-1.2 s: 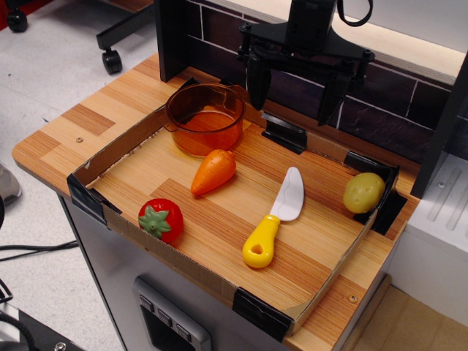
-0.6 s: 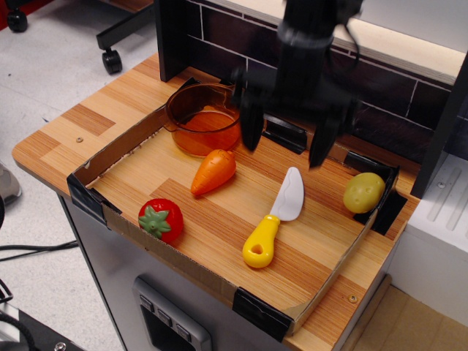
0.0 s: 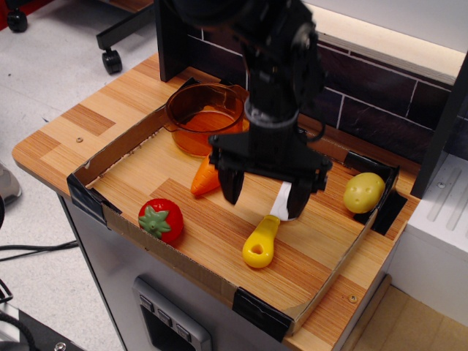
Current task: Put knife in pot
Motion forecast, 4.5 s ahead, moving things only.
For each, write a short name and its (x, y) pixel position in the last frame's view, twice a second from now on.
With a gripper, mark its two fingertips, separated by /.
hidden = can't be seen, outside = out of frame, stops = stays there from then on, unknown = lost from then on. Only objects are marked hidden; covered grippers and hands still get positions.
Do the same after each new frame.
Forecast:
toy knife with yellow handle: (274, 218) (274, 218) (274, 218) (265, 194) (256, 171) (237, 127) (211, 69) (199, 79) (188, 87) (190, 103)
black robot gripper: (232, 203)/(292, 219) (230, 231)/(290, 247) (244, 238)/(290, 252) (239, 218)/(281, 226) (235, 197)/(271, 200) (223, 155)/(255, 150) (207, 97)/(234, 86) (194, 104)/(220, 93) (184, 111)/(208, 101) (180, 120)/(220, 108)

